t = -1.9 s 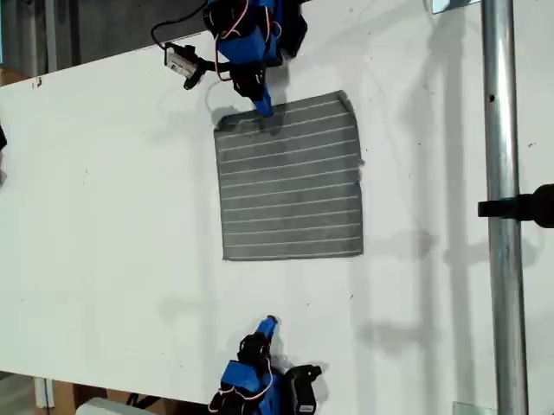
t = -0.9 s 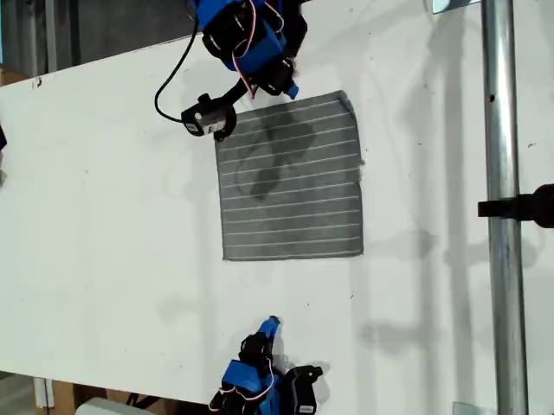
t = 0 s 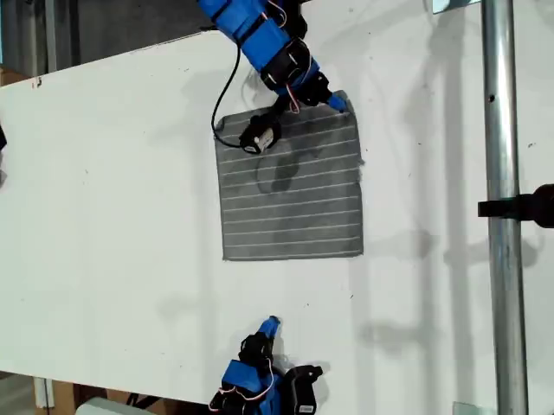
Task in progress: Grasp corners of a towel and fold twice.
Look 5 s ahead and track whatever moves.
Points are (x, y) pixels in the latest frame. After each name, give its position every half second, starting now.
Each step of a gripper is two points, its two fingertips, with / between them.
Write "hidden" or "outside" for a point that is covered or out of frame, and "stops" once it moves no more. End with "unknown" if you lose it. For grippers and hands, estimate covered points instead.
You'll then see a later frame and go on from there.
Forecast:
robot's left gripper: (275, 315)/(275, 315) (275, 315)/(275, 315) (276, 312)/(276, 313) (288, 284)/(288, 284) (319, 249)/(307, 263) (328, 246)/(313, 264) (336, 242)/(332, 247) (323, 255)/(323, 255) (312, 268)/(302, 282) (335, 250)/(318, 268) (340, 247)/(325, 265)
robot's right gripper: (302, 83)/(327, 101) (316, 94)/(328, 103) (314, 101)/(314, 102) stops

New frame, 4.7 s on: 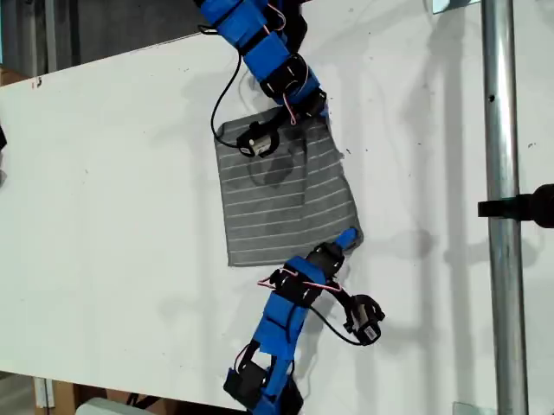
gray striped towel: (285, 189) (285, 189) (284, 191) (285, 195) (300, 202) (281, 205) (256, 201) (258, 204) stops
robot's left gripper: (339, 249)/(323, 268) (339, 246)/(325, 264) (338, 251)/(331, 262) (334, 256)/(333, 257) (336, 265)/(336, 265) (299, 272)/(299, 272) (240, 263)/(240, 264) (253, 273)/(253, 274) (259, 282)/(250, 297) (248, 297)/(239, 314) (265, 316)/(259, 320)
robot's right gripper: (310, 104)/(311, 104) (312, 107)/(312, 107) (314, 116)/(315, 117) (313, 121)/(314, 121) (338, 135)/(338, 135) (289, 129)/(289, 129) (231, 135)/(231, 135) (261, 134)/(261, 135) (256, 122)/(264, 138) (245, 104)/(247, 126) (257, 100)/(254, 127)

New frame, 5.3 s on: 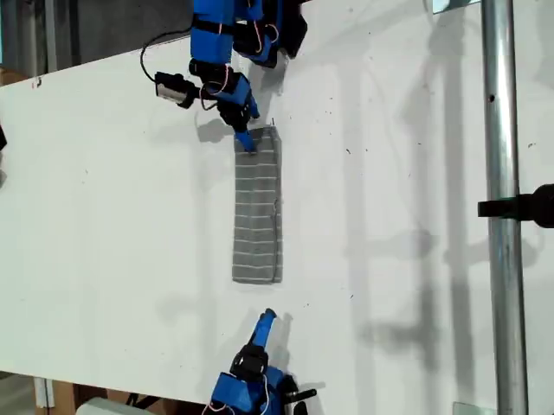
gray striped towel: (258, 206) (260, 204) (264, 167) (262, 176) (263, 192) (267, 211) (270, 221) (273, 215) (272, 215) (271, 215) (268, 220)
robot's right gripper: (253, 118)/(248, 144) (246, 149)/(246, 151) (250, 122)/(250, 123) (248, 186)/(248, 186) (248, 210)/(248, 216) (224, 225)/(223, 232) (241, 209)/(241, 219) (249, 173)/(251, 182) (260, 167)/(265, 180) (278, 171)/(283, 180) (262, 203)/(263, 205)

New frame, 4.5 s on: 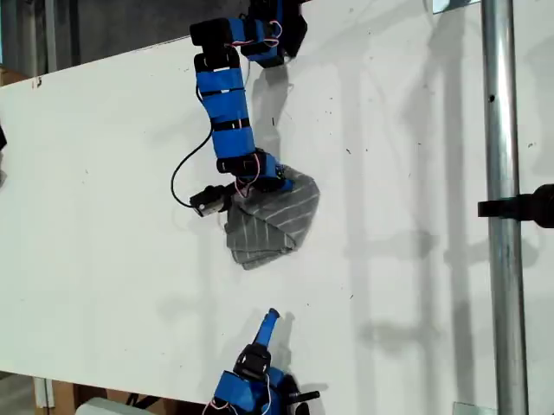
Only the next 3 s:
gray striped towel: (271, 215) (268, 221) (266, 226) (263, 231) stops
robot's left gripper: (274, 316)/(269, 318) (274, 316)/(269, 318) (274, 316)/(269, 318) (274, 315)/(269, 318) (278, 307)/(278, 308) (270, 314)/(270, 314) (271, 315)/(271, 315)
robot's right gripper: (278, 172)/(282, 179) (261, 205)/(262, 207) (237, 241)/(239, 245) (195, 238)/(195, 239) (246, 140)/(246, 140) (267, 103)/(267, 104) (268, 102)/(267, 106)

